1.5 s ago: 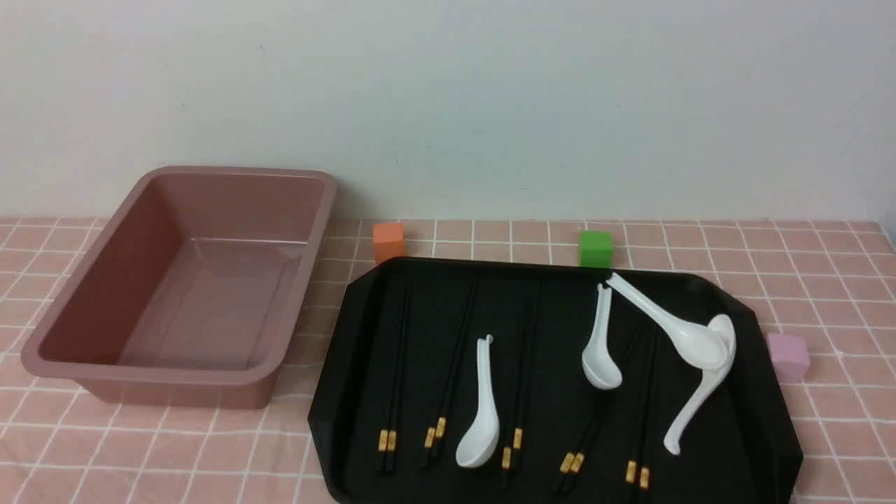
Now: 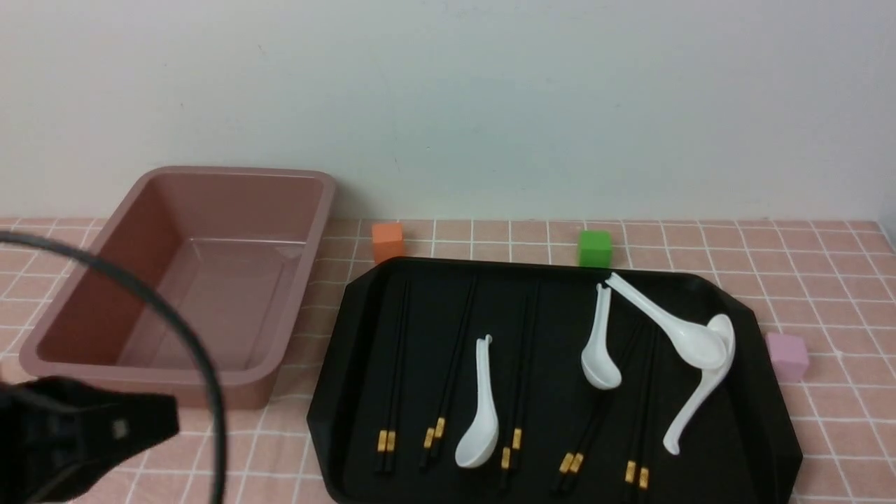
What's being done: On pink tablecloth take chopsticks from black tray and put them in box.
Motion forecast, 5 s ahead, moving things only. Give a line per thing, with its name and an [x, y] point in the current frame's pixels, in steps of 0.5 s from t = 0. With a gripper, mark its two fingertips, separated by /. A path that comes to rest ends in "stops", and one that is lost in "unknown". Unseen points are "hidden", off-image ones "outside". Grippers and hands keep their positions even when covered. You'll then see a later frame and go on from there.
pair of black chopsticks with gold bands: [395, 377] [395, 377] [395, 377] [396, 377] [400, 377] [398, 354] [340, 335] [268, 316] [225, 305] stops
robot's left gripper: [155, 418]/[156, 418] [392, 428]/[393, 428] [403, 410]/[417, 414] [378, 420]/[414, 428] [393, 420]/[412, 423] [392, 414]/[406, 415] [277, 282]/[293, 281] [194, 292]/[231, 291] [68, 183]/[111, 170] outside outside

